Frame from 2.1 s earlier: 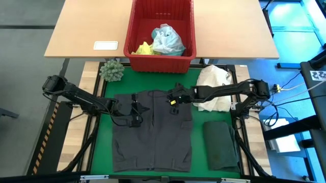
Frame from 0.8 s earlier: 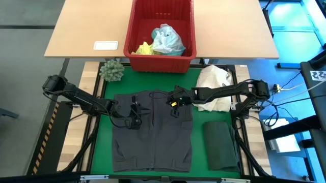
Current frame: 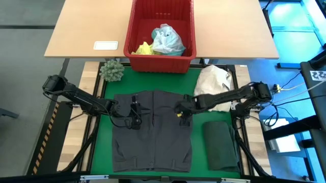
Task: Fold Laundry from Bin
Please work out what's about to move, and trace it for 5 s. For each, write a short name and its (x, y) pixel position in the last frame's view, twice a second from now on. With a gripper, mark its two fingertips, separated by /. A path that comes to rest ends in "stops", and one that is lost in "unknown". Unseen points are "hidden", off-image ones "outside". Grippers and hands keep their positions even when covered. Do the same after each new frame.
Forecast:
robot's left gripper: (150, 111)/(151, 113) (151, 115)/(151, 118) (152, 113)/(152, 116) (152, 113)/(152, 116) (155, 116)/(155, 119) stops
robot's right gripper: (180, 113)/(180, 113) (184, 123)/(184, 123) (191, 117)/(191, 117) (191, 117)/(191, 117) (196, 117)/(196, 117) (185, 119)/(185, 119) (178, 116)/(178, 116) (182, 115)/(182, 115) (190, 124)/(190, 124) (192, 128)/(190, 123) (192, 125)/(187, 115)

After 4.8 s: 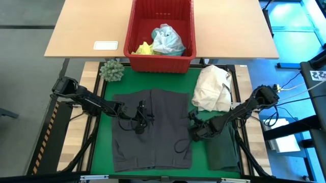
dark gray pants: (151, 131) (151, 131) (151, 131) (150, 131) (148, 131) (146, 131) (148, 130) (152, 130) (157, 129) (161, 129) (161, 129)
robot's left gripper: (155, 118)/(155, 120) (155, 118)/(155, 120) (155, 117)/(155, 119) (134, 116)/(134, 119) (112, 124)/(113, 126) (114, 126)/(115, 128) (122, 123)/(122, 125) (129, 121)/(129, 123) (128, 121)/(129, 123) (133, 122)/(133, 124) (131, 118)/(131, 121)
robot's right gripper: (192, 126)/(188, 117) (191, 122)/(187, 115) (186, 119)/(185, 117) (181, 118)/(181, 118) (167, 114)/(167, 114) (157, 110)/(157, 110) (157, 108)/(157, 108) (168, 110)/(168, 110) (179, 110)/(179, 110) (190, 110)/(190, 110) (182, 112)/(182, 112)

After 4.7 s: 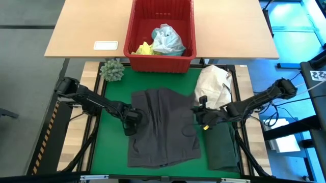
dark gray pants: (163, 129) (159, 129) (156, 130) (153, 130) (150, 130) (148, 130) stops
robot's left gripper: (134, 122)/(134, 125) (130, 117)/(130, 120) (127, 116)/(128, 118) (127, 118)/(127, 120) (130, 126)/(131, 128) (125, 124)/(125, 126) (129, 116)/(130, 118) (129, 115)/(130, 118) (131, 112)/(132, 114) (140, 113)/(140, 116) (140, 121)/(140, 124)
robot's right gripper: (190, 110)/(190, 110) (175, 113)/(175, 113) (155, 113)/(155, 113) (147, 114)/(147, 114) (147, 113)/(147, 113) (145, 113)/(145, 113) (143, 117)/(143, 117) (144, 119)/(143, 115) (143, 125)/(139, 114) (142, 121)/(139, 110) (142, 121)/(139, 110)

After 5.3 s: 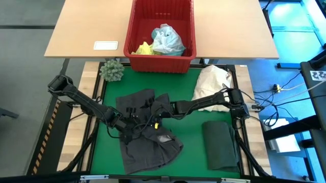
robot's left gripper: (139, 124)/(138, 127) (133, 124)/(132, 127) (133, 124)/(133, 126) (133, 123)/(133, 126) (133, 123)/(133, 126) (133, 123)/(133, 125) stops
robot's right gripper: (144, 117)/(141, 107) (161, 114)/(159, 103) (179, 123)/(179, 111) (177, 127)/(179, 116) (175, 138)/(174, 126) (175, 143)/(175, 130) (173, 146)/(174, 134) (175, 152)/(176, 139) (173, 149)/(176, 137) (172, 147)/(175, 136) (169, 148)/(173, 137)

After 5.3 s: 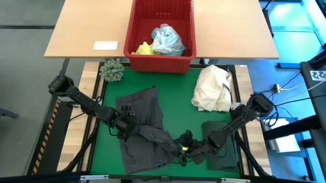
dark gray pants: (144, 132) (144, 132) (144, 132) (144, 132) (144, 132) (144, 132) (144, 132) (145, 132) (152, 126) (157, 121) (158, 119)
robot's left gripper: (133, 120)/(132, 125) (133, 120)/(133, 125) (135, 115)/(135, 120) (131, 115)/(129, 120) (133, 109)/(131, 115) (132, 109)/(131, 114) (132, 110)/(132, 110) (133, 107)/(133, 107) (139, 96)/(139, 96) (145, 86)/(145, 86) (139, 92)/(139, 92)
robot's right gripper: (169, 152)/(173, 142) (169, 148)/(172, 140) (172, 143)/(172, 142) (172, 143)/(172, 142) (172, 144)/(172, 143) (172, 144)/(172, 143) (172, 147)/(172, 147) (173, 143)/(173, 142) (185, 127)/(185, 127) (195, 115)/(195, 115) (190, 120)/(190, 120)

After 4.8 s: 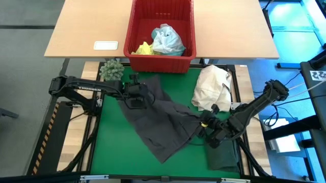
dark gray pants: (158, 118) (157, 120) (153, 121) (151, 123) stops
robot's left gripper: (143, 87)/(143, 87) (134, 96)/(134, 96) (125, 103)/(125, 103) (118, 109)/(118, 109) (118, 107)/(117, 110) (131, 113)/(130, 118) (146, 123)/(145, 128) (145, 126)/(145, 131) (141, 134)/(140, 140) (142, 131)/(142, 137) (142, 130)/(142, 135)
robot's right gripper: (194, 116)/(194, 116) (181, 128)/(181, 128) (170, 147)/(170, 147) (167, 155)/(167, 154) (169, 166)/(167, 157) (166, 150)/(167, 142) (163, 138)/(164, 132) (156, 139)/(157, 133) (152, 132)/(153, 126) (153, 135)/(154, 128) (157, 142)/(156, 136)

